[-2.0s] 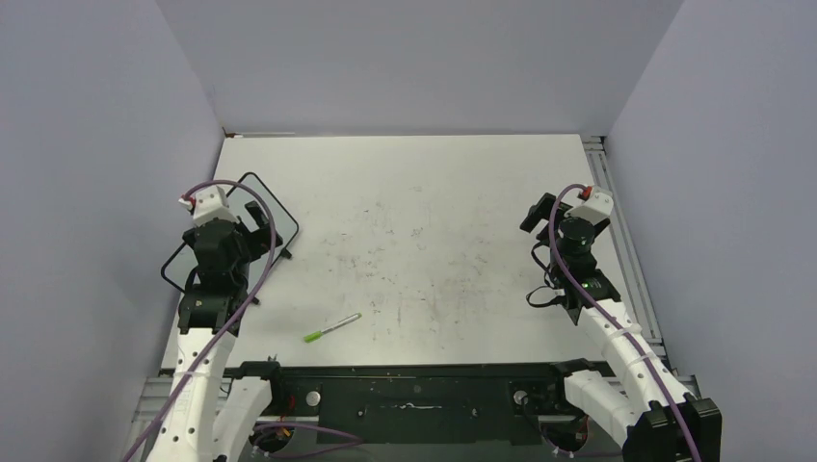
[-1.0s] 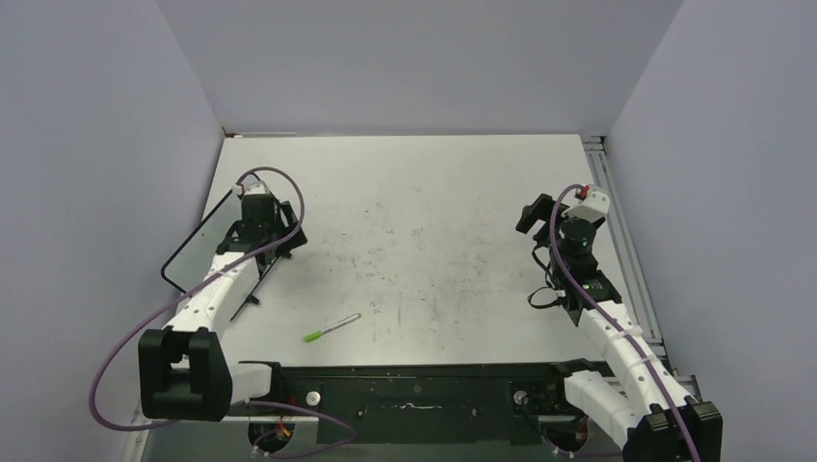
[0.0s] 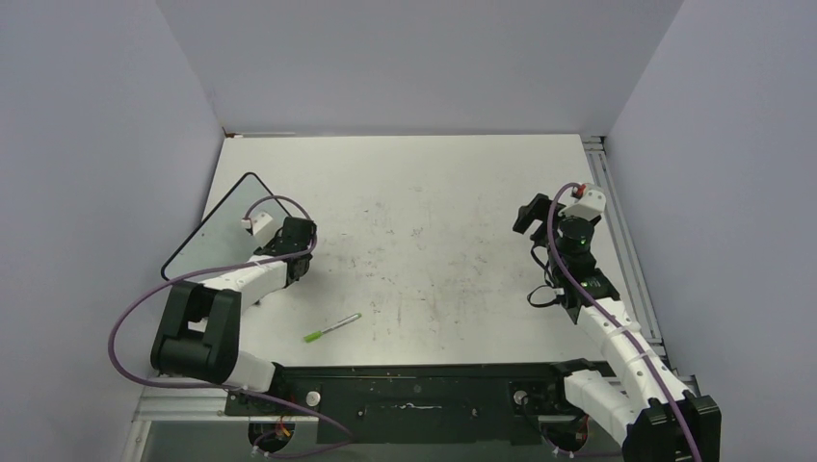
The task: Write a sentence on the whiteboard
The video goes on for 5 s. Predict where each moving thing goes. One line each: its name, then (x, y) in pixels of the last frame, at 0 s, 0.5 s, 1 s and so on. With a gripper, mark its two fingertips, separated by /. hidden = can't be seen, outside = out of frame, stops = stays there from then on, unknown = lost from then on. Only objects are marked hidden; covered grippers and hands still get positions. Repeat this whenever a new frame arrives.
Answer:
black-framed whiteboard: (231, 248) (231, 248) (231, 248) (231, 248) (231, 248) (251, 246) (287, 239) (325, 233) (340, 232) stops
robot's left gripper: (282, 266)/(294, 256) (280, 262)/(288, 255) (281, 257)/(290, 249) (281, 258)/(288, 251) (284, 256)/(288, 252) (300, 258)/(305, 256) (334, 260)/(339, 258) (376, 260)/(381, 259) (378, 261)/(401, 260) (380, 258)/(416, 265) (353, 299)/(384, 309)

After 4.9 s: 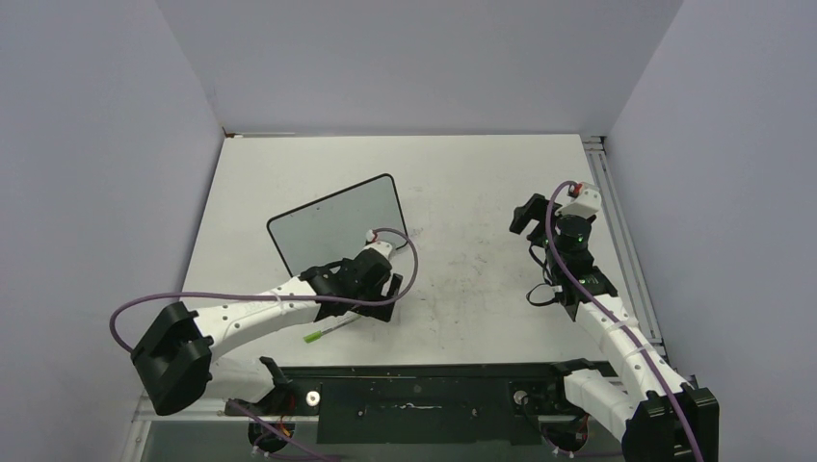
white marker pen: (336, 327) (336, 327) (337, 328) (352, 345) (382, 328) (400, 319) hidden hidden hidden hidden (408, 282)
green marker cap: (313, 337) (313, 337) (314, 337) (343, 366) (374, 349) (391, 340) (391, 341) hidden hidden hidden hidden
robot's left gripper: (357, 298)/(388, 309) (339, 314)/(367, 324) (342, 318)/(363, 325) (359, 320)/(365, 322) (384, 305)/(388, 306) (398, 296)/(417, 301) (389, 322)/(407, 329) (386, 335)/(398, 339) (386, 338)/(391, 340) (389, 313)/(393, 315) (391, 296)/(394, 299)
robot's right gripper: (518, 209)/(553, 220) (520, 206)/(555, 217) (520, 207)/(555, 218) (523, 206)/(559, 217) (524, 207)/(559, 218) (523, 208)/(559, 219) (523, 208)/(559, 219) (523, 208)/(559, 219) (523, 208)/(559, 219) (497, 218)/(530, 225) (442, 242)/(466, 237)

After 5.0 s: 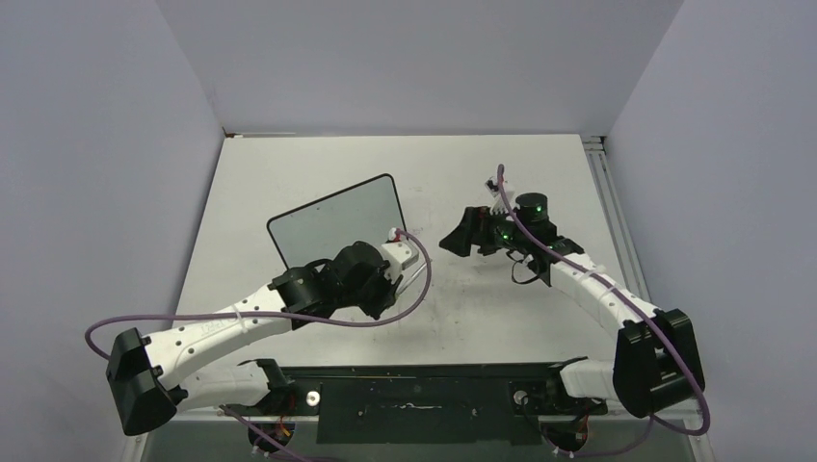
white marker pen: (408, 282) (415, 292) (419, 291) (420, 288) (419, 266) (415, 229) (410, 244) (409, 244) (408, 246) (416, 238) (421, 228)
green marker cap: hidden hidden (400, 306) (400, 302) (397, 272) (394, 226) hidden (384, 246) (380, 248) hidden hidden
robot's left gripper: (391, 296)/(394, 299) (394, 307)/(397, 311) (395, 308)/(397, 312) (393, 307)/(395, 311) (377, 252)/(404, 273) (388, 237)/(398, 244) (394, 241)/(397, 244) (389, 243)/(391, 245) (385, 244)/(386, 245) (368, 242)/(369, 243) (373, 273)/(377, 274)
robot's right gripper: (441, 243)/(465, 237) (410, 291)/(419, 282) (411, 297)/(414, 294) (410, 295)/(411, 294) (422, 255)/(423, 253) (426, 223)/(425, 221) (411, 240)/(411, 237) (411, 240)/(410, 238) (410, 241)/(409, 239) (418, 232)/(418, 230) (426, 220)/(429, 218)

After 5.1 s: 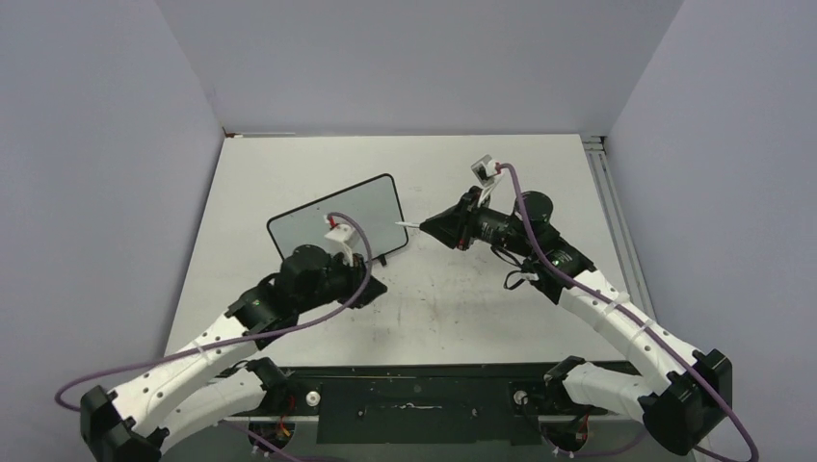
black-framed whiteboard: (340, 232) (340, 232) (340, 232) (340, 232) (340, 232) (340, 232) (340, 232) (340, 232) (340, 232) (348, 230) (360, 226)
white marker pen: (421, 227) (437, 232) (453, 231) (463, 228) (465, 226) (460, 228) (450, 232) (436, 235) (422, 241) (418, 244) (417, 246)
robot's left gripper: (381, 284)/(384, 285) (396, 293)/(400, 294) (406, 300)/(411, 302) (398, 299)/(415, 305) (367, 251)/(399, 259) (295, 212)/(328, 215) (254, 222)/(282, 215) (260, 229)/(279, 223) (271, 229)/(278, 227) (282, 233)/(286, 233) (298, 236)/(302, 236)
robot's right gripper: (422, 223)/(426, 221) (431, 229)/(436, 227) (450, 225)/(456, 224) (456, 223)/(462, 222) (460, 220)/(466, 219) (454, 223)/(460, 222) (443, 228)/(448, 226) (428, 233)/(433, 230) (417, 241)/(421, 238) stops

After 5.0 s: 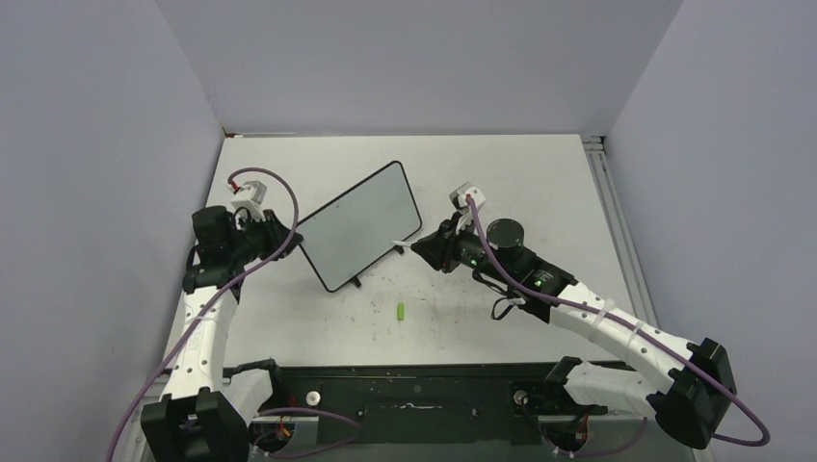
white marker pen: (417, 246) (416, 246) (411, 248) (403, 255) (388, 249) (371, 245) (350, 241) (344, 243) (342, 244) stops
robot's left gripper: (298, 236)/(302, 236) (312, 241)/(315, 241) (308, 245)/(320, 246) (307, 242)/(318, 243) stops
robot's right gripper: (413, 245)/(417, 242) (412, 245)/(416, 242) (407, 247)/(411, 244) (398, 255)/(402, 252) (380, 248)/(384, 244) (365, 244)/(369, 240) (341, 242)/(345, 238) (337, 240)/(341, 236) stops

